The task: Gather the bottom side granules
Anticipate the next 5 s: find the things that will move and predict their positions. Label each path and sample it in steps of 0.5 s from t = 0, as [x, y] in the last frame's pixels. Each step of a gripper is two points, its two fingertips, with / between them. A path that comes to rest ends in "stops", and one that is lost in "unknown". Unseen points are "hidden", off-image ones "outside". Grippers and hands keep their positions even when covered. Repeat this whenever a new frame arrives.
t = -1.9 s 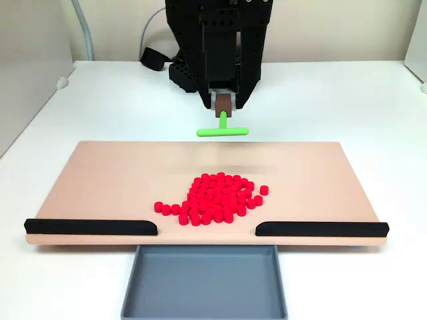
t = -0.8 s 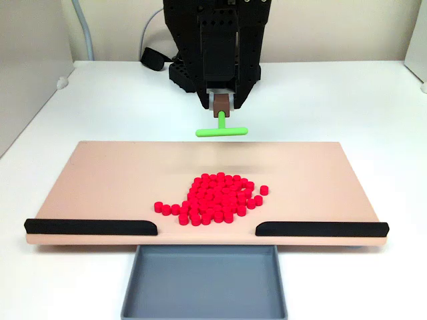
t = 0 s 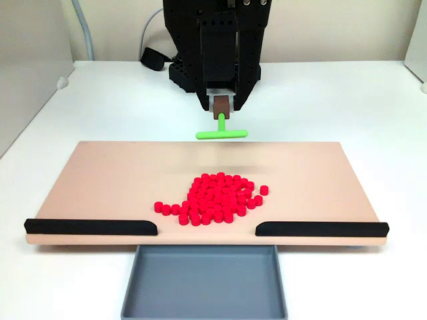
green T-shaped pusher with brown handle: [222, 120] [222, 120] [223, 121] [223, 121] [223, 121] [221, 131] [217, 139] [216, 145] [218, 148] [219, 150] [220, 151]
gripper: [215, 111]/[224, 112] [214, 112]/[224, 112] [217, 110]/[225, 110] [217, 109]/[225, 110] [218, 111]/[226, 111] [217, 121]/[225, 121] [210, 130]/[218, 131] [210, 137]/[218, 137] [212, 138]/[221, 138] [214, 143]/[222, 143] [214, 142]/[222, 142]

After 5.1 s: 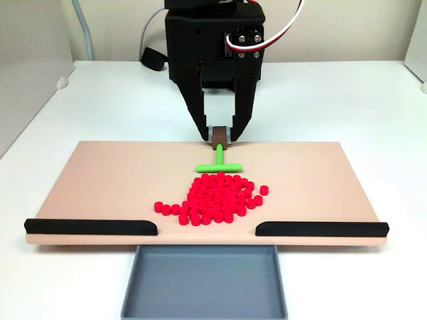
green T-shaped pusher with brown handle: [220, 151] [220, 152] [220, 152] [220, 153] [220, 156] [220, 161] [219, 165] [218, 165] [215, 160] [214, 138] [211, 111]
gripper: [214, 142]/[222, 143] [213, 144]/[221, 145] [212, 145]/[221, 146] [211, 147]/[219, 147] [211, 153]/[219, 153] [210, 158]/[218, 159] [209, 162]/[217, 163] [209, 166]/[217, 167] [209, 160]/[217, 161] [210, 133]/[219, 133] [204, 99]/[212, 99]

